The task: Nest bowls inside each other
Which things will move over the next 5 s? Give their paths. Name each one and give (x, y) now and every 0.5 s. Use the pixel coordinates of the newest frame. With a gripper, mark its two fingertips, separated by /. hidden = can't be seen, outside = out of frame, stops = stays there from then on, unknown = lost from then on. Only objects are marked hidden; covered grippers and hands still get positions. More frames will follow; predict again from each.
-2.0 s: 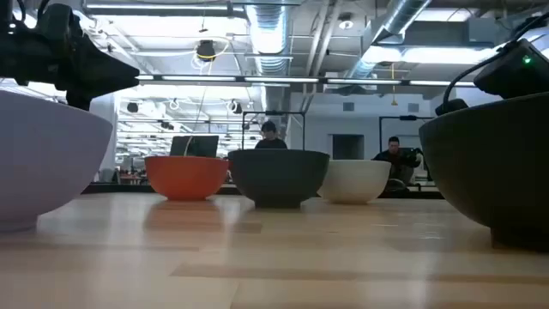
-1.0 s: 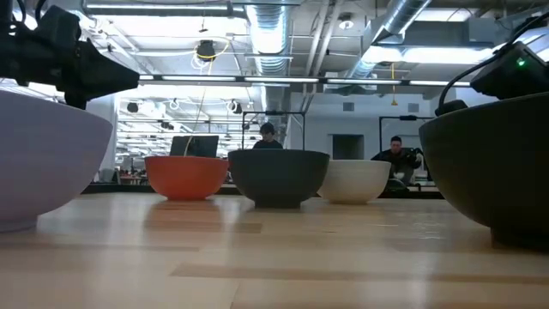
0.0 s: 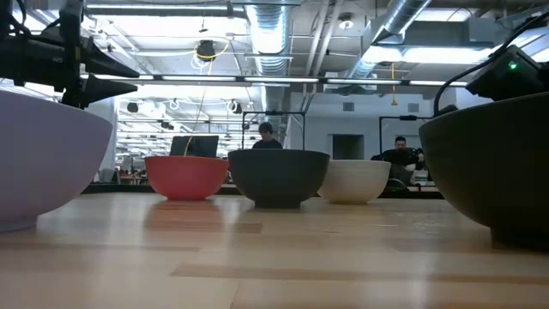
cream bowl: (351, 180) (351, 180) (351, 180) (351, 180) (350, 180) (347, 181) (343, 180) (343, 180) (346, 178) (341, 179) (337, 181)
robot's left gripper: (138, 88)/(139, 78) (137, 84)/(139, 73) (140, 76)/(140, 64) (135, 89)/(135, 78) (121, 103)/(120, 96) (123, 103)/(124, 97) stops
robot's right gripper: (433, 173)/(445, 185) (387, 100)/(395, 111) (397, 125)/(406, 122) (371, 148)/(373, 140) (346, 148)/(357, 145) (374, 174)/(380, 166) (354, 147)/(359, 139) (356, 165)/(357, 157) (352, 180)/(355, 171) (354, 174)/(358, 163) (342, 170)/(340, 158)

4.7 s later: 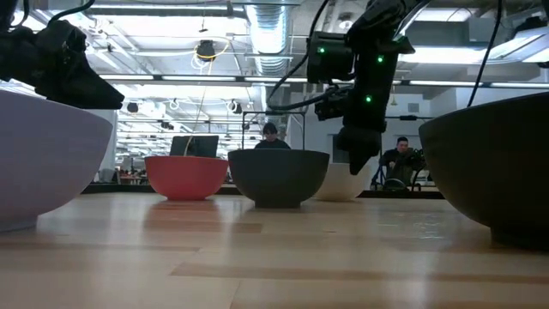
cream bowl: (337, 181) (337, 181) (336, 181) (335, 181) (335, 181) (335, 181) (340, 180) (348, 179) (329, 146) (293, 113) (271, 127)
robot's right gripper: (352, 174)/(356, 162) (344, 163)/(342, 150) (348, 161)/(345, 154) (345, 164)/(345, 158) (342, 176)/(342, 170) (327, 174)/(328, 167) (335, 182)/(336, 179) (334, 178)/(334, 178) (319, 141)/(319, 141) (288, 66)/(288, 68) (271, 118)/(271, 118)

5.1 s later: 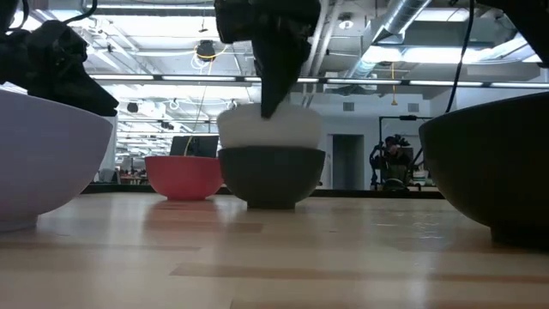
cream bowl: (269, 136) (263, 136) (264, 167) stops
lavender bowl: (36, 158) (36, 158) (36, 158) (36, 158) (36, 158) (36, 158) (33, 157) (33, 156) (49, 101) (139, 95) (246, 105)
robot's left gripper: (117, 114)/(117, 107) (117, 114)/(118, 108) (116, 115)/(117, 108) (114, 117)/(115, 111) (63, 101)/(57, 86) (49, 126)/(41, 118) (36, 146)/(25, 137) (14, 172)/outside (45, 149)/(45, 149) (192, 79)/(192, 78) (245, 114)/(245, 114)
robot's right gripper: (266, 115)/(266, 115) (257, 116)/(257, 117) (247, 115)/(252, 120) (195, 23)/(209, 49) (239, 74)/(250, 86) (285, 94)/(290, 93) (311, 17)/(320, 22) (333, 17)/(341, 20) (334, 24)/(342, 25) (342, 40)/(350, 40) (351, 51)/(360, 49)

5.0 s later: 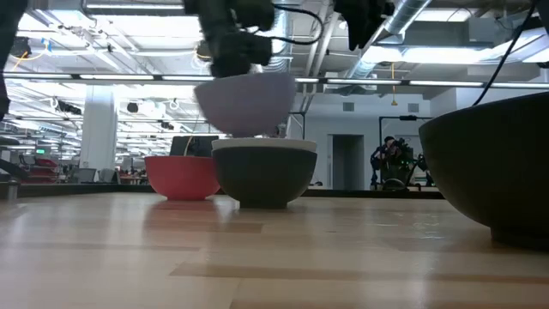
dark gray bowl: (264, 176) (264, 176) (263, 176) (251, 176) (240, 176) (244, 176) (244, 176) (244, 176) (248, 176) (256, 176) (256, 176)
cream bowl: (264, 167) (264, 167) (263, 166) (251, 166) (240, 166) (244, 166) (244, 166) (244, 166) (248, 165) (256, 165) (256, 165)
lavender bowl: (246, 105) (254, 120) (260, 133) (251, 140) (241, 148) (245, 150) (245, 150) (245, 150) (249, 150) (256, 149) (256, 149)
red bowl: (186, 177) (186, 177) (186, 177) (186, 177) (186, 177) (186, 177) (186, 177) (184, 177) (187, 158) (205, 112) (231, 97)
robot's left gripper: (245, 114)/(245, 114) (268, 136)/(268, 136) (260, 145)/(260, 145) (262, 149)/(264, 145) (249, 135)/(251, 130) (239, 125)/(243, 124) (209, 142)/(202, 144) (204, 165)/(195, 168) (197, 164)/(197, 164) (220, 94)/(220, 94) (246, 101)/(246, 101)

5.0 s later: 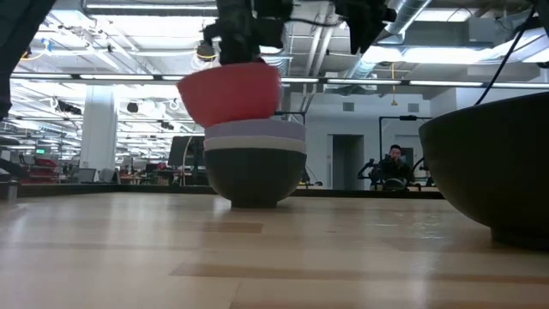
dark gray bowl: (256, 176) (242, 175) (250, 175) stops
cream bowl: (256, 165) (242, 164) (250, 162) stops
lavender bowl: (256, 149) (243, 149) (250, 146) stops
red bowl: (231, 97) (241, 130) (250, 136) stops
white ribbed bowl: hidden hidden hidden hidden hidden hidden hidden hidden (419, 67) (332, 72) (258, 78)
robot's left gripper: (246, 101)/(246, 101) (254, 129)/(254, 129) (264, 120)/(263, 118) (271, 76)/(268, 69) (264, 60)/(264, 51) (262, 59)/(262, 49) (259, 60)/(259, 49) (253, 62)/(253, 53) (245, 36)/(242, 26) (172, 57)/(170, 47) (142, 80)/(140, 74)
robot's right gripper: (352, 55)/(361, 54) (352, 25)/(363, 28) (397, 46)/(407, 48) (481, 86)/(492, 89) (508, 140)/(517, 138) (505, 146)/(519, 148) (537, 170)/outside (533, 165)/(534, 165) (440, 76)/(441, 76) (329, 70)/(330, 71) (284, 88)/(285, 88)

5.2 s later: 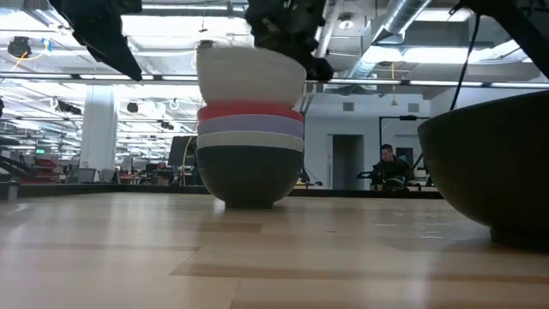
dark gray bowl: (250, 175) (241, 175) stops
cream bowl: (250, 162) (241, 160) stops
lavender bowl: (250, 146) (242, 143) stops
red bowl: (250, 133) (242, 132) stops
white ribbed bowl: (250, 83) (244, 123) (244, 123) (244, 123) (244, 123) (244, 123) (244, 123) (243, 123) (242, 124) (240, 120) (239, 116)
black bowl: (503, 168) (503, 168) (503, 168) (499, 166) (495, 163) (491, 160) (374, 90) (276, 40) (250, 72) (245, 88) (240, 103)
robot's left gripper: (142, 80)/(140, 75) (143, 79)/(142, 74) (142, 80)/(142, 74) (142, 80)/(141, 72) (141, 85)/(142, 77) (140, 86)/(141, 78) (141, 86)/(142, 77) (142, 93)/(143, 86) stops
robot's right gripper: (279, 93)/(280, 94) (273, 79)/(282, 86) (398, 90)/(407, 95) (538, 92)/(546, 104) outside (536, 161)/(539, 164) (408, 43)/(409, 43) (302, 68)/(302, 68) (277, 83)/(277, 84) (273, 94)/(274, 94) (262, 81)/(268, 86)

